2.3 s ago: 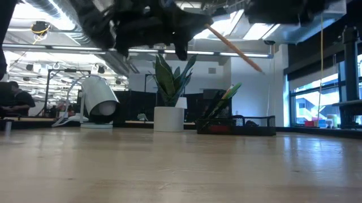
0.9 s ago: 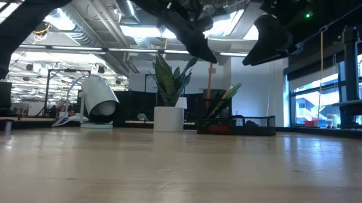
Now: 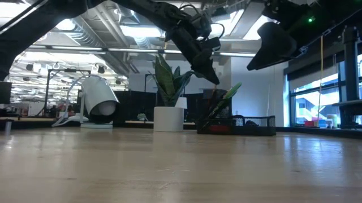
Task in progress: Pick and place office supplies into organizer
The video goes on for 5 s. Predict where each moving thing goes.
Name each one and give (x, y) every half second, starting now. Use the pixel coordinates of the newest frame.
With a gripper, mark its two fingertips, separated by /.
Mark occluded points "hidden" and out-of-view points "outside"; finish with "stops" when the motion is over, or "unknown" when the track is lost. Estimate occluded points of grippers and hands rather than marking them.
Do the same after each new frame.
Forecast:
orange pencil: (210, 103) (217, 99) stops
robot's left gripper: (218, 84)/(218, 83) (211, 76)/(212, 75) (231, 31)/(229, 24) (324, 32)/(325, 21) outside outside outside outside outside outside outside
robot's right gripper: (248, 69)/(255, 68) (251, 72)/(257, 72) (324, 49)/(310, 61) outside outside outside outside outside outside outside outside

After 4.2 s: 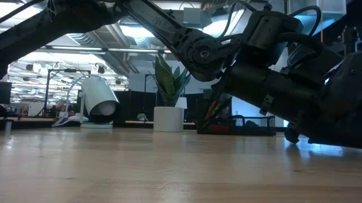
blue sticky note pad: hidden hidden hidden hidden hidden hidden (338, 89) (300, 67) (264, 74) (248, 95) (247, 105)
robot's left gripper: outside outside outside outside outside (318, 126)/(320, 124) (256, 54)/(257, 51) (165, 14)/(165, 12) (123, 42)/(123, 41) (120, 47)/(120, 46) (119, 53)/(118, 52)
robot's right gripper: outside outside outside outside outside outside (346, 87)/(346, 86) (299, 66)/(299, 65) (257, 55)/(257, 55) (251, 93)/(251, 93) (246, 102)/(246, 102)

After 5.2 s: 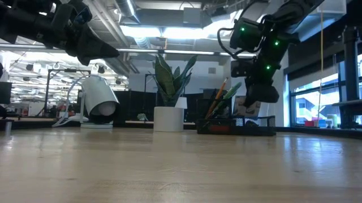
blue sticky note pad: (247, 108) (247, 115) (247, 119) (248, 123) (248, 127) (248, 129) stops
robot's left gripper: (119, 54)/(118, 53) (118, 55)/(118, 54) (118, 56)/(118, 55) (118, 56)/(118, 55) (118, 56)/(118, 55) (117, 58)/(117, 57) (118, 53)/(117, 52) (112, 45)/(112, 45) (107, 51)/(107, 50) (94, 38)/(94, 38) (95, 44)/(96, 43)
robot's right gripper: (246, 105)/(246, 105) (248, 113)/(248, 113) (252, 121)/(252, 120) (251, 121)/(251, 119) (255, 126)/(253, 121) (253, 123)/(251, 117) (248, 88)/(247, 87) (259, 52)/(257, 56) (279, 52)/(276, 58) (289, 45)/(285, 52) (286, 49)/(283, 53)

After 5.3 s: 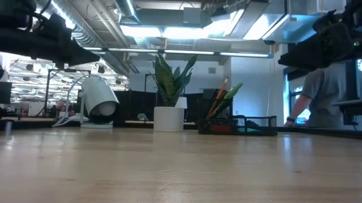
robot's right gripper: (281, 57)/(279, 61) (280, 64)/(279, 67) (277, 66)/(278, 68) (278, 60)/(278, 63) (278, 65)/(279, 68) stops

